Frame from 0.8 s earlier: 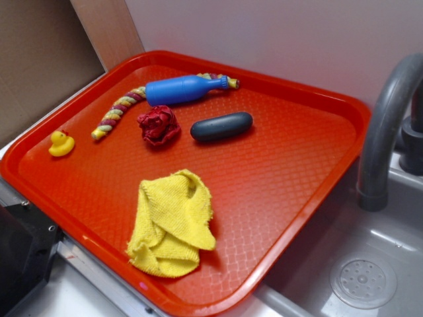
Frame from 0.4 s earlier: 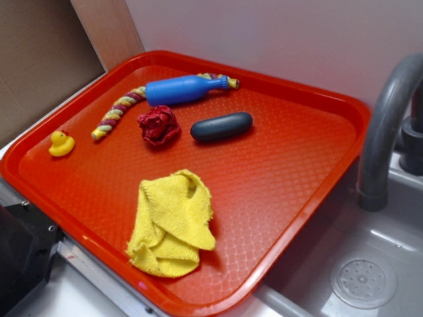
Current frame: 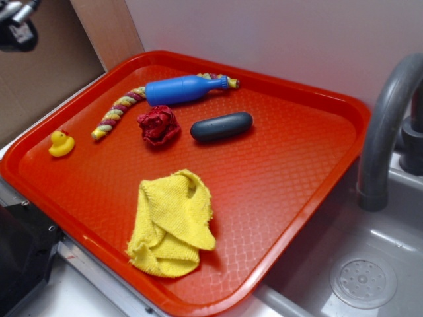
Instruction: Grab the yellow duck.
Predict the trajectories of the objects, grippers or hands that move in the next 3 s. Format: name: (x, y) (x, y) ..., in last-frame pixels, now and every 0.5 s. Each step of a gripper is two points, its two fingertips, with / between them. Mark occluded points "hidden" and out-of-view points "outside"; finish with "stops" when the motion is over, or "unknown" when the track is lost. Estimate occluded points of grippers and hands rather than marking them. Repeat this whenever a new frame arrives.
yellow rubber duck: (61, 144) (61, 144) (61, 144) (61, 144) (61, 144) (55, 125) (50, 105)
robot's right gripper: outside/(25, 40) (22, 73)/(63, 71) (35, 107)/(74, 106) (49, 135)/(85, 138) (57, 144)/(87, 148) (52, 142)/(79, 145) (54, 81)/(84, 81)

